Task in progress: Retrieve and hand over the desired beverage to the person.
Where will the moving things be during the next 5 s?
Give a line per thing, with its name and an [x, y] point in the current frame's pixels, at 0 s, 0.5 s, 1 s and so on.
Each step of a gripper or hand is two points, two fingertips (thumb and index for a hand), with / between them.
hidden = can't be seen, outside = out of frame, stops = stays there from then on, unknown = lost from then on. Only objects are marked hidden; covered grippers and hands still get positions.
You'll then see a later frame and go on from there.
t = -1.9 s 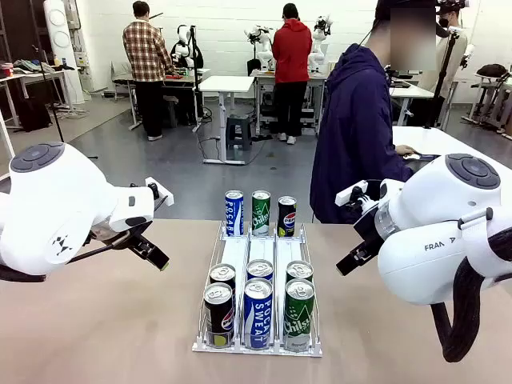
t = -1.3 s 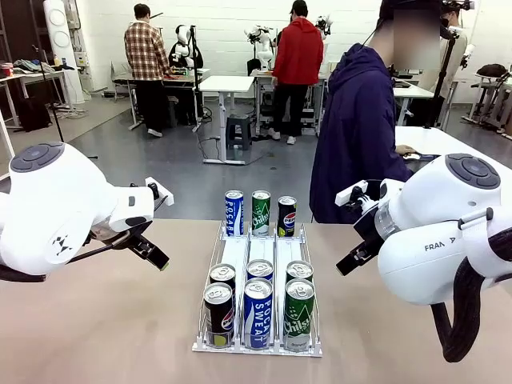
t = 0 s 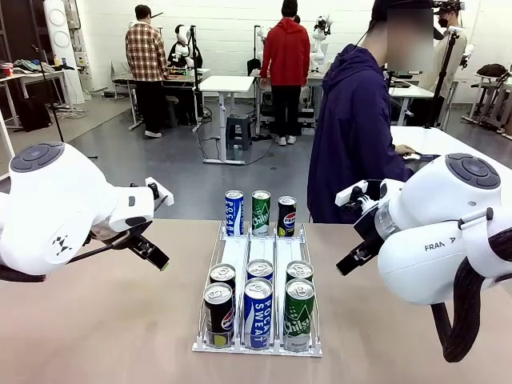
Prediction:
black serving tray: [439, 172] [439, 172] [439, 172] [439, 172] [439, 172] [435, 158] [418, 152] [379, 154] [339, 155] [297, 154] [274, 153]
hand on the left: [458, 186]/[462, 190] [458, 186]/[462, 190] [461, 186]/[459, 191] [462, 186]/[458, 192] [463, 187]/[458, 192] [462, 173]/[454, 178] [427, 166]/[418, 169] [366, 160]/[360, 164] [305, 154]/[301, 160] [248, 146]/[248, 152] [220, 140]/[225, 147]
hand on the right: [413, 152]/[419, 154] [411, 152]/[417, 153] [411, 152]/[416, 153] [410, 151]/[416, 152] [410, 151]/[417, 153] [410, 140]/[418, 142] [410, 135]/[421, 134] [392, 141]/[398, 143] [375, 147]/[375, 151] [348, 148]/[345, 155] [330, 151]/[328, 158]
robot's left gripper: [165, 267]/[140, 249] [151, 217]/[124, 198] [127, 170]/[98, 147] [120, 175]/[101, 159] [2, 134]/[20, 141] outside/[5, 141] stops
robot's right gripper: [368, 254]/[341, 272] [393, 204]/[362, 225] [419, 150]/[382, 177] [422, 162]/[393, 181] outside/[506, 152] outside stops

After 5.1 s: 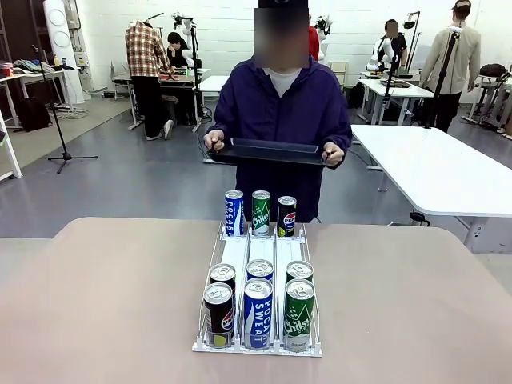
black serving tray: [270, 153] [272, 159] [262, 161] [255, 163] [259, 161] [262, 161] [264, 161] [266, 161] [265, 162] stops
green Chilsung cider can: [261, 214] [261, 214] [261, 214] [261, 214] [261, 214] [261, 214] [261, 214] [261, 214] [261, 210] [261, 207] [261, 203]
hand on the left: [216, 139]/[221, 146] [213, 144]/[219, 151] [200, 149]/[207, 156] [190, 152]/[198, 159] [195, 150]/[202, 157] [200, 150]/[206, 156] [205, 150]/[210, 156] [210, 150]/[214, 155] [208, 151]/[213, 156] [206, 152]/[212, 157] [205, 154]/[210, 158]
hand on the right: [327, 152]/[326, 159] [337, 158]/[333, 164] [327, 157]/[323, 163] [319, 156]/[316, 162] [321, 154]/[318, 161] [323, 154]/[322, 161] [324, 155]/[328, 164] [326, 156]/[333, 166] [303, 164]/[311, 176] [280, 172]/[290, 186] [257, 180]/[269, 195]

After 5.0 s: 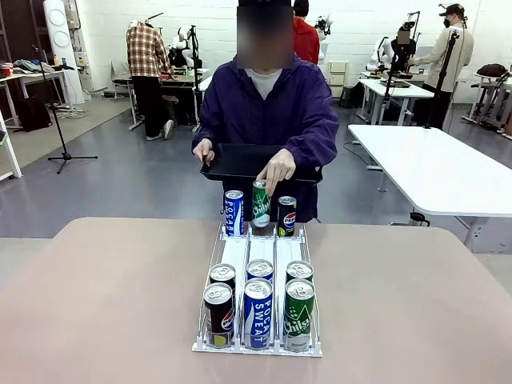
green Chilsung cider can: [261, 203] [264, 162] [265, 148] [263, 171] [260, 206] [259, 213] stops
hand on the right: [257, 180]/[269, 195] [260, 136]/[272, 150] [262, 120]/[274, 135] [259, 145]/[271, 161] [256, 182]/[268, 197] [262, 185]/[273, 198] [302, 163]/[305, 174] [315, 154]/[316, 165] [314, 154]/[316, 165] [318, 151]/[319, 163] [321, 148]/[322, 160]
robot's right gripper: outside outside outside outside outside outside outside [453, 188]/[424, 183] [387, 223]/[341, 220] [377, 231]/[331, 228] [377, 230]/[331, 227]

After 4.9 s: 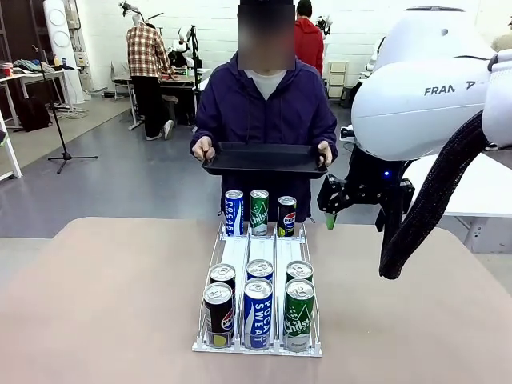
robot's right gripper: [377, 230]/[331, 227] [361, 244]/[314, 244] [338, 266]/[289, 270] [335, 284]/[286, 283] [334, 284]/[285, 282] [334, 286]/[285, 285] [336, 292]/[286, 291] [333, 299]/[284, 297] [331, 302]/[282, 300] [332, 300]/[283, 297] [328, 299]/[280, 296]

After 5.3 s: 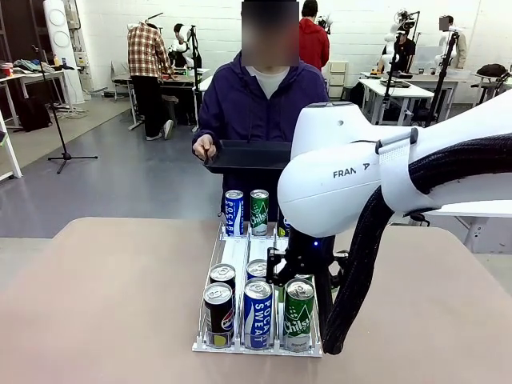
black serving tray: [267, 158] [267, 158] [267, 158] [267, 158] [268, 158] [265, 158] [260, 174] [258, 194] [259, 197] [261, 197] [263, 198]
green Chilsung cider can: [298, 315] [300, 315] [304, 295] [317, 216] [300, 149] [300, 140] [297, 142] [298, 142] [298, 142] [299, 141] [302, 140]
green Chilsung cider can: [298, 294] [298, 294] hidden [298, 316] stops
hand on the left: [206, 147]/[211, 153] [206, 148]/[211, 154] [207, 149]/[211, 154] [208, 148]/[212, 154] [213, 147]/[209, 155] [206, 147]/[203, 155] [193, 160]/[190, 170] [183, 177]/[181, 188] stops
hand on the right: [324, 148]/[324, 159] [324, 148]/[324, 159] [324, 148]/[324, 159] [325, 149]/[325, 159] [326, 149]/[326, 159] [329, 146]/[328, 158] [334, 158]/[333, 173] [337, 172]/[337, 193] [336, 172]/[338, 194] [340, 173]/[341, 195] [344, 175]/[345, 197]
robot's right gripper: [309, 306]/[296, 305] [307, 305]/[295, 304] [319, 292]/[287, 292] [337, 196]/[294, 199] [317, 131]/[280, 130] [318, 126]/[283, 125] [316, 127]/[280, 125] [316, 127]/[280, 125] [316, 127]/[280, 125] [316, 127]/[280, 125] [320, 126]/[287, 124]

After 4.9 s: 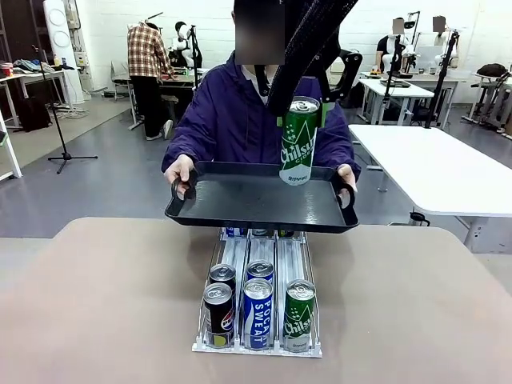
black serving tray: [262, 198] [264, 198] [265, 197] [265, 196] [265, 198] [267, 192] [270, 176] [267, 152] [259, 161] [262, 165] [263, 168]
green Chilsung cider can: [299, 141] [308, 147] [311, 161] [311, 172] [310, 181] [309, 175] [309, 158] [302, 135] [290, 147] [292, 153] [293, 156]
hand on the left: [185, 179]/[182, 191] [187, 179]/[185, 190] [189, 178]/[186, 188] [188, 176]/[186, 187] [190, 179]/[187, 190] [192, 175]/[191, 185] [197, 163]/[195, 173] [206, 140]/[204, 149] [204, 150]/[202, 158] [208, 155]/[206, 163] [210, 158]/[209, 166]
hand on the right: [343, 174]/[344, 196] [346, 176]/[347, 197] [347, 176]/[348, 196] [346, 174]/[347, 194] [346, 177]/[347, 197] [347, 173]/[345, 191] [351, 162]/[345, 175] [334, 141]/[336, 153] [319, 152]/[318, 162] [319, 157]/[319, 167] [318, 160]/[319, 170]
robot's right gripper: [318, 127]/[283, 125] [328, 134]/[299, 134] [327, 149]/[300, 148] [326, 163]/[300, 163] [328, 165]/[296, 164] [331, 161]/[291, 161] [337, 138]/[291, 136] [359, 142]/[301, 140] [369, 162]/[309, 161] [368, 156]/[308, 155] [455, 114]/[416, 99]

